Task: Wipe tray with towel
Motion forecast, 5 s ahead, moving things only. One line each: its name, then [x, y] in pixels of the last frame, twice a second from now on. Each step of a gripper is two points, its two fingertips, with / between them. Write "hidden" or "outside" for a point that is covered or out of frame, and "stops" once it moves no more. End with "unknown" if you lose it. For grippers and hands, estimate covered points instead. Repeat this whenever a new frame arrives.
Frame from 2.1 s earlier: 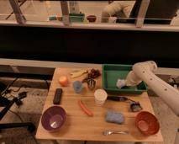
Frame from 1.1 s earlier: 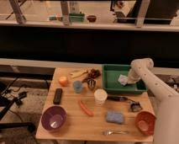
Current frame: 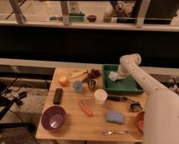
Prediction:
small light blue towel: [113, 76] [112, 80] [111, 84] [118, 84] [125, 84] [125, 82] [122, 78] [119, 76] [115, 79] [113, 81] [121, 85]
robot's right gripper: [119, 77]/[118, 76] [115, 78]/[115, 77] [116, 83]/[116, 81] [122, 83]/[122, 81] [131, 83]/[131, 81] [134, 82]/[134, 81] [128, 76]/[127, 75] [125, 77]/[124, 75] [116, 78]/[116, 76] [119, 80]/[118, 79] [126, 83]/[126, 81]

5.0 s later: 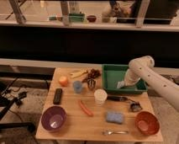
small light blue towel: [121, 85] [125, 83] [127, 81] [124, 78] [120, 76] [114, 76] [112, 78] [116, 81] [119, 80] [119, 78] [120, 77]
robot's right gripper: [126, 83]/[126, 81] [131, 82]/[131, 80] [135, 81]/[135, 79] [129, 78]/[128, 77] [126, 77]/[126, 76] [119, 77]/[118, 75] [118, 78]/[117, 77] [122, 80]/[121, 78] [125, 79]/[125, 77] [123, 76]/[123, 74] [125, 76]/[125, 74]

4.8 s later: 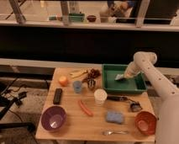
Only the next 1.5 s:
robot's right gripper: [125, 76]/[125, 74] [127, 76]/[127, 75] [126, 78]/[127, 73] [127, 82]/[127, 69]

